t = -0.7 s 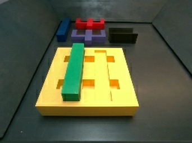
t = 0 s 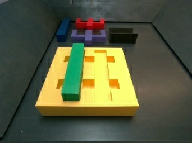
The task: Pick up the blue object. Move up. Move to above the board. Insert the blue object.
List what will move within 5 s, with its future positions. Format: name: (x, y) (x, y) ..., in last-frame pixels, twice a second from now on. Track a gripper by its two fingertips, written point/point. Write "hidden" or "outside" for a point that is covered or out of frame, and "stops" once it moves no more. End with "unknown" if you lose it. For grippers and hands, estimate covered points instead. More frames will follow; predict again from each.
robot gripper: (71, 4)/(91, 5) (66, 11)/(85, 12) (61, 18)/(80, 19) (57, 24)/(75, 25) (57, 27)/(75, 28) (57, 29)/(75, 30) (57, 30)/(74, 30) (57, 30)/(74, 30) (58, 30)/(72, 30) (60, 30)/(70, 31) (59, 30)/(69, 31)

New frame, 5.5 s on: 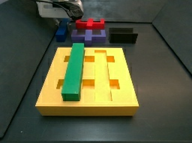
long blue block: (63, 30) (62, 24) (57, 8) hidden hidden hidden hidden hidden (113, 10) (115, 35) (109, 58)
robot gripper: (59, 30)/(69, 31) (58, 25)/(68, 25) outside outside outside outside outside outside outside (101, 35)/(121, 35) (98, 55)/(117, 55)

